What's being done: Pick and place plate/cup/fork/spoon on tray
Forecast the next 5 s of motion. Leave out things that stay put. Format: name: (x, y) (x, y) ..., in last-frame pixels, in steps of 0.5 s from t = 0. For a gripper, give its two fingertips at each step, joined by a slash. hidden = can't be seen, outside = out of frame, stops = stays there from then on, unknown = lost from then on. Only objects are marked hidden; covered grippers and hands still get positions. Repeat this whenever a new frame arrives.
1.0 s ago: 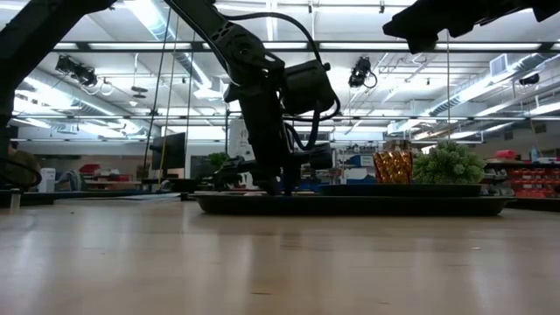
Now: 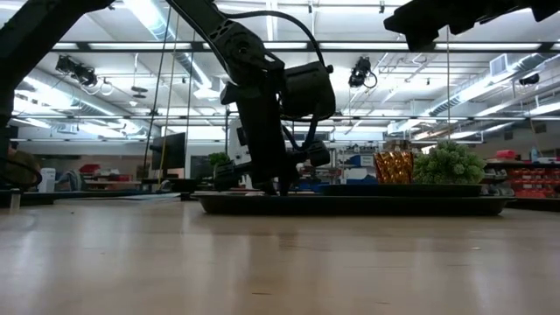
robot's left gripper: (280, 204)/(282, 204) (272, 205)/(287, 201) (281, 159)/(297, 158) (305, 134)/(309, 141) (305, 105)/(306, 107) (307, 3)/(308, 2) outside outside outside outside outside
robot's right gripper: (397, 17)/(388, 25) (397, 18)/(389, 26) (398, 38)/(391, 44) (400, 43)/(396, 50) (420, 64)/(417, 72) stops

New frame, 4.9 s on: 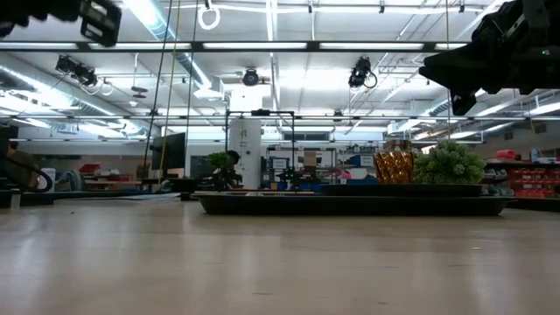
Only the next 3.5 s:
robot's left gripper: outside outside (98, 45)/(93, 42) (102, 48)/(98, 45) stops

